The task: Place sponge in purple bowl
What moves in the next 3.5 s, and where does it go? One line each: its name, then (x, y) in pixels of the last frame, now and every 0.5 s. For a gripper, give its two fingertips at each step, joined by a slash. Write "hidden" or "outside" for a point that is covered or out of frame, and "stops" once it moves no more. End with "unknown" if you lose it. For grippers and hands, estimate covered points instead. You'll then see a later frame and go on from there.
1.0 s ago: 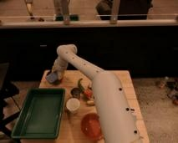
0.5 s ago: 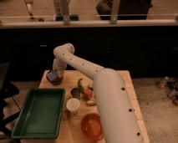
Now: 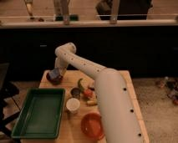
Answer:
robot's right gripper: (59, 72)/(58, 71) (60, 71)/(60, 70) (61, 71)/(60, 70) (60, 71)/(59, 70) (59, 71)/(58, 70) (60, 73)/(56, 67) (63, 76)/(54, 63) (63, 76)/(54, 63)

